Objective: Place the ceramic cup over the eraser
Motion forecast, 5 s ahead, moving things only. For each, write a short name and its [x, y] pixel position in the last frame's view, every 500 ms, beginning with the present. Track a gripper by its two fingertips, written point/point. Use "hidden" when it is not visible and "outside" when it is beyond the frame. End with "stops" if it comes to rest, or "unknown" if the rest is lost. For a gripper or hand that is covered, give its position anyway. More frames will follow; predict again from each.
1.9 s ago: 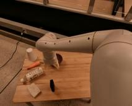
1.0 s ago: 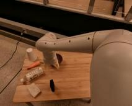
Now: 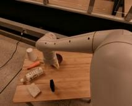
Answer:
robot's right gripper: [46, 70]/[59, 68] [46, 70]/[59, 68] [46, 70]/[59, 68] [46, 70]/[59, 68] [43, 64]/[55, 61] [37, 57]/[49, 53] [29, 52]/[41, 47] [22, 49]/[34, 44] [20, 48]/[31, 43] [22, 49]/[33, 44] [25, 51]/[35, 46]

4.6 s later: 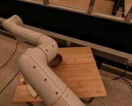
white cup: [32, 55] [32, 55] [32, 55] [32, 55] [32, 55] [32, 55] [32, 55] [32, 55] [32, 55] [31, 55] [33, 51]
robot's right gripper: [23, 49]/[33, 44] [25, 51]/[35, 46] [24, 52]/[34, 47] [25, 54]/[35, 50] [24, 55]/[34, 50] [24, 55]/[33, 50] [24, 54]/[33, 49] [24, 55]/[34, 50] [27, 54]/[32, 52] [29, 52]/[29, 52] [32, 49]/[32, 48]

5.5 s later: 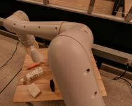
white cup: [36, 54] [41, 60] [44, 68] [47, 74] [49, 77] [50, 80] [51, 81] [51, 82] [52, 83] stops
robot's right gripper: [34, 52]/[35, 52] [39, 57]/[40, 56] [43, 65]/[43, 64] [46, 71]/[47, 70] [47, 74]/[48, 73] [48, 75]/[49, 74] [49, 76]/[50, 75] [49, 77]/[50, 76] [50, 78]/[51, 77] [50, 79]/[51, 78] [50, 79]/[51, 78]

